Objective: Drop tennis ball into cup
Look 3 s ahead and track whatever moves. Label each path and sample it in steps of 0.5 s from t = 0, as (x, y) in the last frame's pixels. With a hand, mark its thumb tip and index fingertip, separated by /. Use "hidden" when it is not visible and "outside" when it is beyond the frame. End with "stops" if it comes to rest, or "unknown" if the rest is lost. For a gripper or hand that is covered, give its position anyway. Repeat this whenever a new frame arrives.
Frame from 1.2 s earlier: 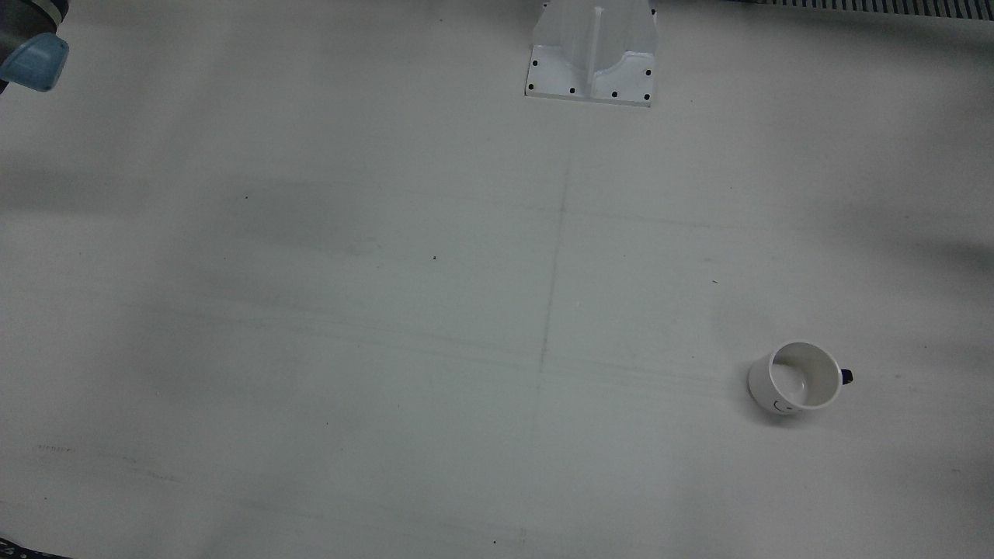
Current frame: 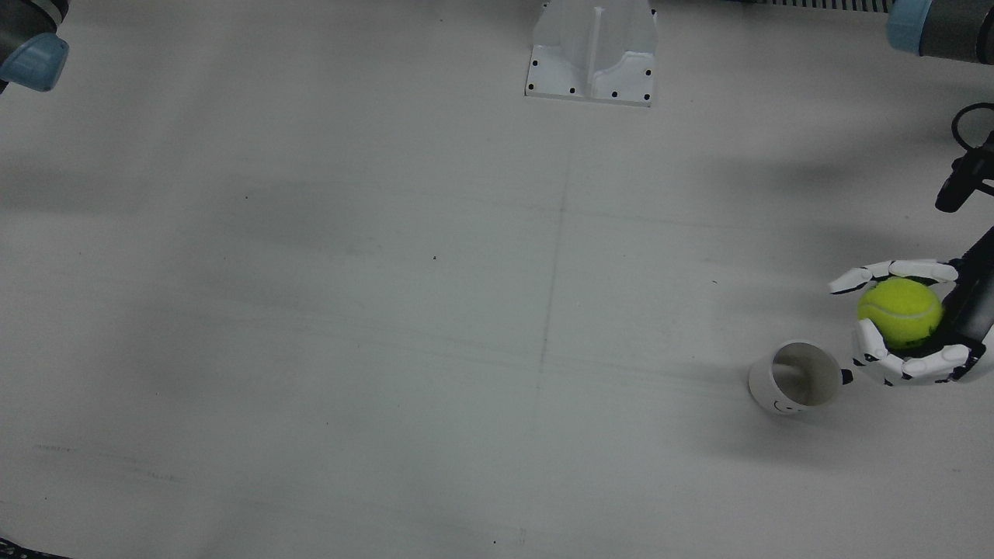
yellow tennis ball: (899, 315) (890, 317) (877, 322) (818, 367) (803, 377) (795, 382) (791, 385)
five-fingered robot hand: (831, 289)/(864, 321) (824, 294)/(856, 323) (819, 300)/(849, 329) (826, 301)/(841, 380) outside outside outside

